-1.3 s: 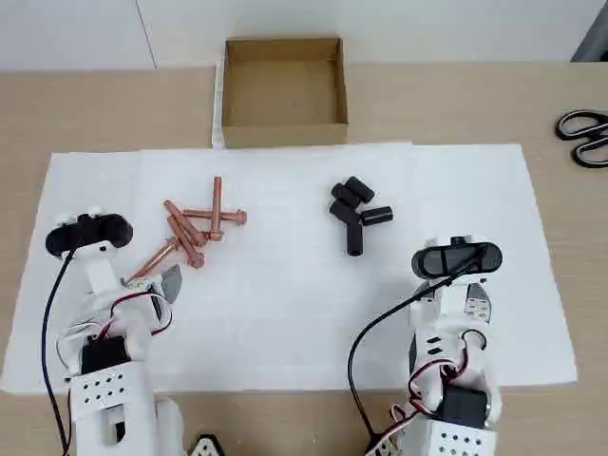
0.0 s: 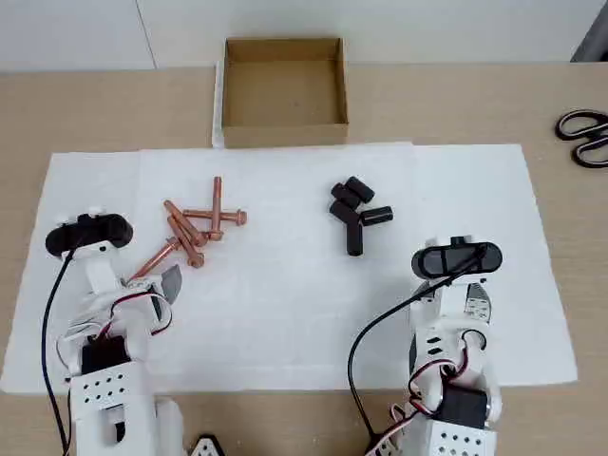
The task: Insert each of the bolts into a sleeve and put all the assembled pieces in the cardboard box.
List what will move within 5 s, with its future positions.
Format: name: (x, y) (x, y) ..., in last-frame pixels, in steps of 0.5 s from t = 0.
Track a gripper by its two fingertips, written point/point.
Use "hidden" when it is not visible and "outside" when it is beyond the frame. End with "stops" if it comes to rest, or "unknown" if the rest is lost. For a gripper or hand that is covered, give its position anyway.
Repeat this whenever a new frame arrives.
left gripper: (122, 276)/(178, 265) (122, 276)/(178, 265) (122, 276)/(178, 265) (122, 276)/(178, 265) (122, 276)/(178, 265) (122, 276)/(178, 265) (99, 254)/(164, 244) (86, 236)/(156, 231) (94, 233)/(161, 235) (101, 242)/(165, 245) (106, 246)/(167, 249)
right gripper: (441, 263)/(462, 263) (441, 263)/(462, 263) (441, 263)/(462, 263) (441, 263)/(462, 263) (441, 263)/(462, 263) (441, 263)/(462, 263) (462, 252)/(480, 247) (473, 232)/(490, 224) (441, 204)/(461, 201) (386, 221)/(413, 219) (354, 235)/(387, 230)

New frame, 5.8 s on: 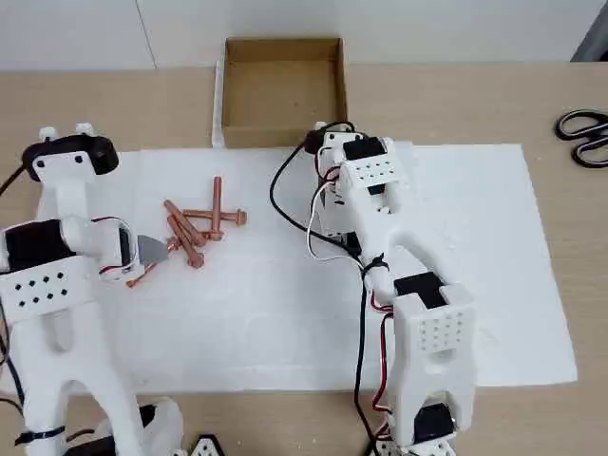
copper bolt: (153, 262) (153, 262) (153, 262) (153, 262) (152, 261) (150, 257) (148, 252) (148, 249) hidden hidden (82, 154)
left gripper: (106, 246)/(168, 250) (106, 246)/(168, 250) (111, 246)/(169, 257) (122, 247)/(170, 272) (130, 244)/(169, 266) (136, 243)/(165, 258) (141, 242)/(157, 254) (144, 242)/(156, 252) (146, 229)/(157, 238) (126, 190)/(139, 196) (74, 152)/(93, 154)
right gripper: (340, 241)/(370, 235) (346, 240)/(369, 236) (351, 237)/(370, 233) (370, 227)/(388, 224) (373, 225)/(391, 222) (373, 225)/(391, 222) (373, 225)/(391, 222) (373, 225)/(391, 222) (373, 225)/(391, 222) (382, 196)/(402, 193) (411, 165)/(436, 157)

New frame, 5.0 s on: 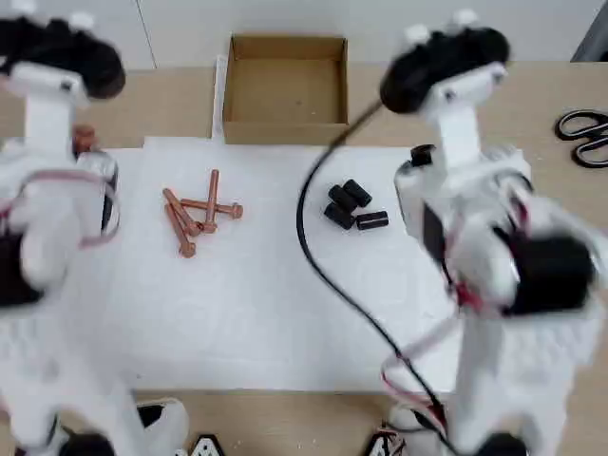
copper bolt: (82, 154) (72, 203) (133, 192) (198, 188) (232, 197) (243, 202) (252, 210) (256, 221) (258, 233) (260, 244) (261, 250)
black sleeve: (424, 160) hidden hidden hidden hidden (275, 266) (275, 266) (273, 266) (270, 265) (267, 265) (265, 265)
left gripper: (74, 152)/(93, 154) (63, 190)/(84, 187) (123, 184)/(142, 180) (189, 183)/(210, 179) (224, 191)/(246, 187) (235, 197)/(256, 193) (243, 205)/(265, 201) (247, 216)/(269, 212) (250, 228)/(272, 225) (253, 239)/(275, 237) (254, 245)/(275, 243)
right gripper: (411, 165)/(436, 157) (429, 209)/(457, 199) (376, 226)/(398, 217) (308, 258)/(327, 246) (291, 264)/(310, 252) (273, 270)/(290, 257) (269, 272)/(286, 258) (266, 272)/(283, 258) (263, 272)/(280, 258) (260, 272)/(277, 258) (258, 272)/(275, 258)

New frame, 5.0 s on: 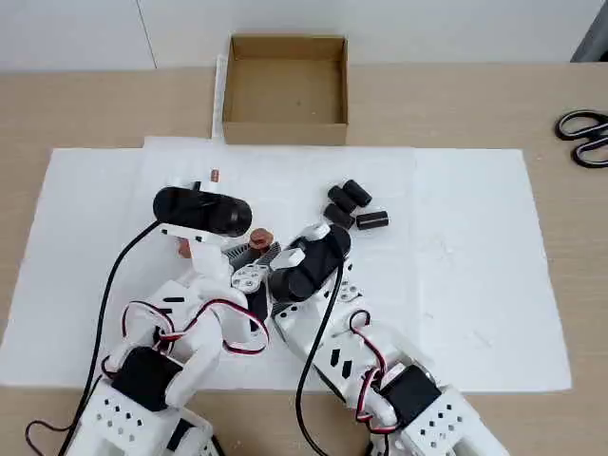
copper bolt: (261, 250) (263, 248) (263, 251) (264, 255) (268, 259) (278, 268) (289, 265) (308, 255) hidden (328, 48) (322, 53)
black sleeve: (265, 265) (267, 266) (267, 266) hidden hidden (280, 275) (289, 271) (341, 250) (376, 186) (336, 75) (322, 57)
left gripper: (254, 245)/(275, 243) (256, 243)/(278, 241) (256, 246)/(278, 245) (255, 251)/(280, 251) (252, 254)/(286, 256) (242, 253)/(295, 258) (215, 238)/(265, 237) (144, 255)/(193, 245) (93, 279)/(138, 268) (79, 288)/(115, 276) (76, 290)/(110, 277)
right gripper: (258, 272)/(275, 258) (261, 274)/(278, 260) (262, 275)/(279, 262) (262, 276)/(279, 263) (265, 277)/(283, 264) (271, 281)/(289, 268) (279, 278)/(299, 265) (332, 254)/(353, 245) (366, 192)/(387, 184) (327, 82)/(346, 75) (310, 75)/(328, 68)

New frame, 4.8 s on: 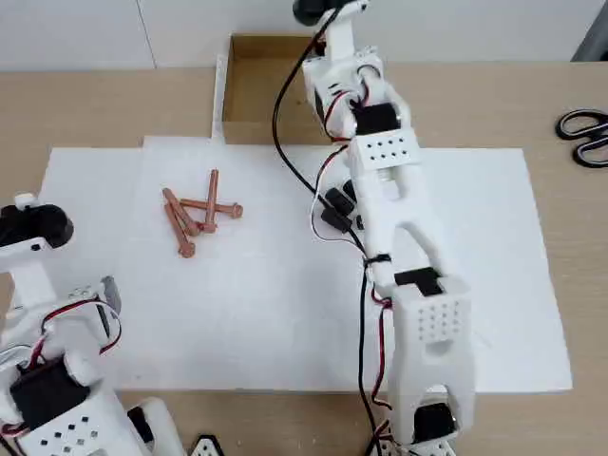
copper bolt: (322, 53) hidden hidden (319, 110) stops
black sleeve: (322, 57) hidden hidden (322, 115) (322, 115) (322, 115) hidden (322, 115) stops
right gripper: (313, 64)/(332, 57) (306, 91)/(323, 84) (304, 109)/(334, 96) (311, 57)/(345, 42) (334, 44)/(374, 27) (375, 110)/(420, 94) (360, 178)/(401, 164) (328, 209)/(363, 194) (319, 219)/(352, 203) (320, 223)/(351, 208) (323, 225)/(348, 212)

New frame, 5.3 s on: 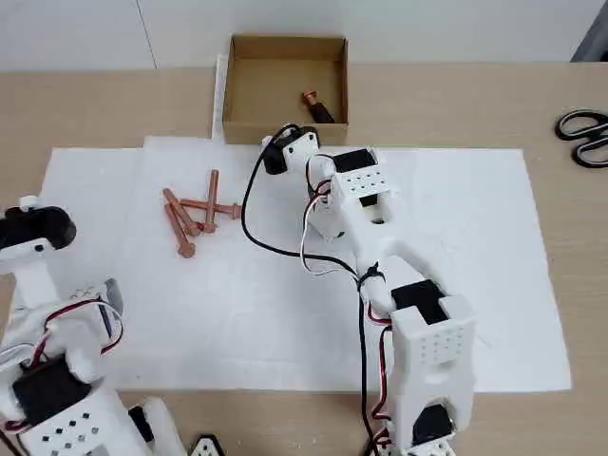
left gripper: (79, 292)/(113, 279) (79, 292)/(113, 279) (79, 292)/(113, 279) (103, 285)/(136, 277) (127, 278)/(159, 274) (138, 278)/(161, 277) (139, 279)/(161, 278) (146, 284)/(166, 284) (151, 290)/(169, 290) stops
right gripper: (325, 225)/(346, 214) (330, 229)/(348, 221) (337, 237)/(355, 231) (342, 247)/(360, 240) (347, 256)/(365, 250) stops

